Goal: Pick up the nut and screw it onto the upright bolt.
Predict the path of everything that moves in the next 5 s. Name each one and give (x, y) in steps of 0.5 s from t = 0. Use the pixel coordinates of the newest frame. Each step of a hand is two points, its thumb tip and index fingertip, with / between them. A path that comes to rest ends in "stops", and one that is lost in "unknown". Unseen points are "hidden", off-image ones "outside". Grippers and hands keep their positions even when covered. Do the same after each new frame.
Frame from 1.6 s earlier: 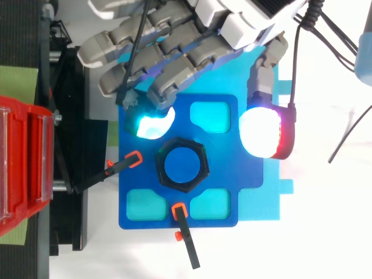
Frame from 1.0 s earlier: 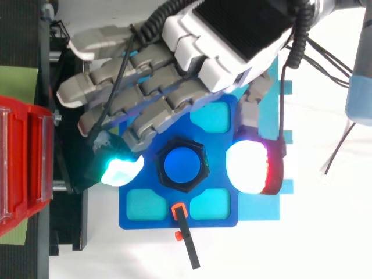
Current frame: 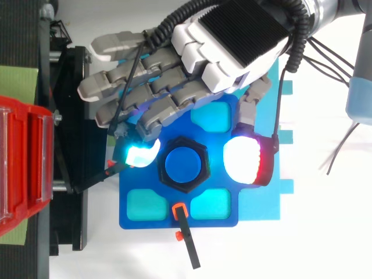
five-fingered robot hand: (237, 167)/(143, 159) (243, 155)/(156, 141) (247, 145)/(159, 131) (245, 149)/(145, 140) (237, 166)/(133, 158) (235, 170)/(138, 160) (236, 167)/(144, 156) (241, 155)/(154, 140) (244, 149)/(154, 134) (243, 152)/(141, 143) (236, 162)/(130, 159)

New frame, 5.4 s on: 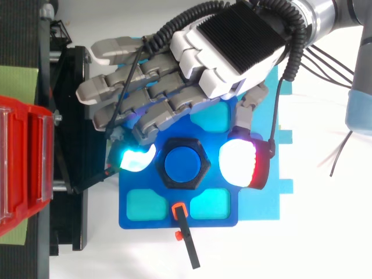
five-fingered robot hand: (232, 170)/(138, 162) (236, 168)/(143, 160) (239, 167)/(145, 159) (243, 164)/(144, 160) (247, 154)/(152, 148) (251, 145)/(161, 135) (256, 136)/(157, 128) (249, 151)/(141, 150) (243, 165)/(139, 164) (245, 160)/(146, 158) (249, 153)/(152, 149)

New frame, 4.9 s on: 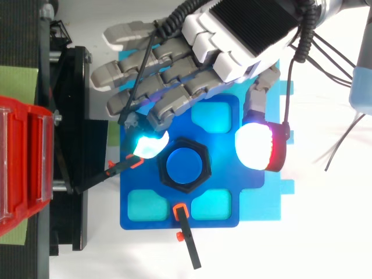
five-fingered robot hand: (248, 153)/(152, 149) (250, 152)/(151, 146) (251, 152)/(150, 146) (250, 154)/(149, 151) (249, 157)/(147, 156) (250, 154)/(149, 153) (256, 145)/(158, 141) (258, 141)/(165, 133) (256, 144)/(159, 139) (252, 155)/(150, 153) (252, 156)/(150, 154)

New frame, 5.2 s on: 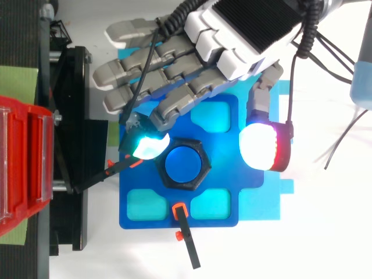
five-fingered robot hand: (253, 153)/(152, 150) (253, 147)/(159, 139) (254, 145)/(162, 136) (255, 144)/(166, 133) (252, 145)/(172, 132) (250, 148)/(170, 135) (250, 151)/(159, 143) (246, 156)/(157, 147) (245, 155)/(158, 145) (245, 148)/(176, 130) (253, 146)/(174, 135)

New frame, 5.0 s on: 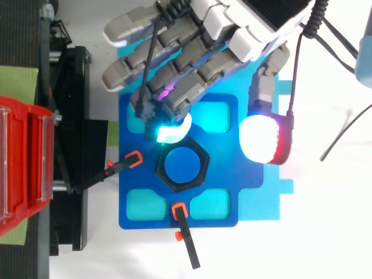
five-fingered robot hand: (253, 146)/(174, 135) (252, 159)/(144, 157) (229, 156)/(130, 151) (231, 157)/(146, 149) (237, 154)/(157, 141) (242, 146)/(168, 131) (267, 135)/(164, 126) (314, 89)/(175, 84) (363, 66)/(220, 51) (360, 73)/(259, 58) (343, 9)/(267, 7)

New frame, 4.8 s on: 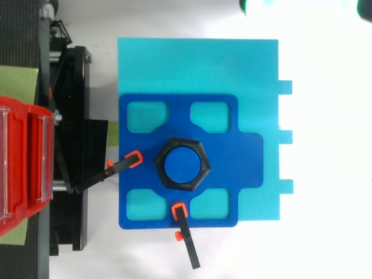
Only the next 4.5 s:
five-fingered robot hand: (343, 9)/(267, 7) outside outside outside (330, 34)/(265, 9) (327, 40)/(268, 14) stops

